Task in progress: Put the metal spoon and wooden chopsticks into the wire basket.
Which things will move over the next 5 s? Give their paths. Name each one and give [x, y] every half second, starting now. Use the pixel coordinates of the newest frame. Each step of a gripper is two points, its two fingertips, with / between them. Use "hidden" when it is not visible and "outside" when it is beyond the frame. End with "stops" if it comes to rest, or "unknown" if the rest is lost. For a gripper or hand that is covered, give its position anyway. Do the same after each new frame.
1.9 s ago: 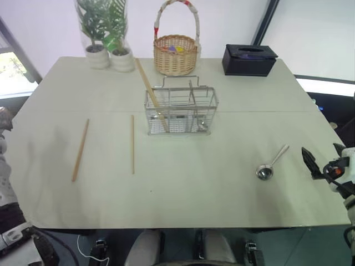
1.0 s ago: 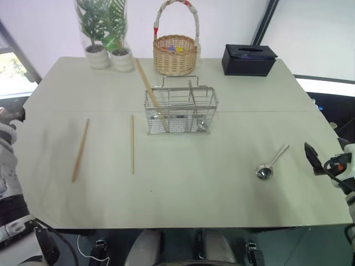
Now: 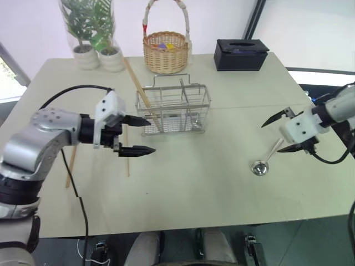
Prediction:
metal spoon: [266, 158] [266, 158] [264, 159] [262, 154] [248, 63] [223, 53] [196, 69] [193, 99] [194, 101] [197, 102] [197, 102]
left gripper: [156, 150]/[151, 124] [165, 153]/[161, 127] [164, 149]/[159, 123] [164, 139]/[158, 114] [160, 121]/[151, 97] [156, 113]/[145, 89] [153, 109]/[140, 85] [137, 91]/[119, 71] [93, 105]/[85, 100] [88, 126]/[68, 122] [84, 131]/[76, 129]
right gripper: [277, 151]/[261, 127] [275, 160]/[251, 145] [263, 164]/[257, 160] [257, 158]/[254, 156] [246, 65]/[247, 61] [221, 52]/[224, 48] [194, 65]/[197, 63] [207, 52]/[226, 43] [211, 112]/[221, 87] [208, 145]/[214, 117] [208, 146]/[216, 118]

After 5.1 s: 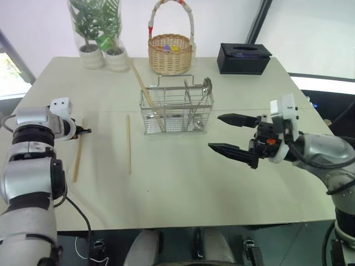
wooden chopstick: [79, 150] [81, 75] [111, 46] [150, 61] [153, 78] [155, 88] [155, 88] [156, 88] [157, 88] [156, 88] [161, 88]
wooden chopstick: [129, 145] [129, 145] [129, 145] [129, 145] [129, 145] [129, 145] [129, 145] [129, 145] [126, 145] [99, 104] [101, 14]
left gripper: [82, 131]/[78, 130] [78, 56]/[75, 55] [103, 18]/[99, 16] [151, 43]/[148, 42] [151, 38]/[134, 37] [126, 16]/[100, 19] [132, 71]/[108, 70] [139, 127]/[115, 121] [131, 126]/[126, 125] [99, 86]/[95, 85] [89, 0]/[84, 0]
right gripper: [208, 145]/[217, 117] [208, 144]/[218, 117] [209, 142]/[219, 117] [209, 141]/[221, 118] [210, 135]/[224, 114] [210, 131]/[224, 110] [208, 134]/[222, 113] [206, 136]/[220, 115] [206, 136]/[220, 116] [209, 140]/[222, 119] [215, 145]/[227, 124]

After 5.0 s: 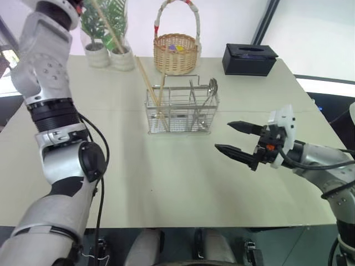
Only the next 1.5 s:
wooden chopstick: [101, 14] [147, 51] [157, 85] [154, 83]
left gripper: [89, 0]/[84, 0] [146, 21]/[136, 21] [152, 52]/[130, 48] [124, 53]/[99, 42]
right gripper: [215, 145]/[227, 124] [219, 150]/[233, 129] [225, 144]/[240, 123] [230, 139]/[245, 117]

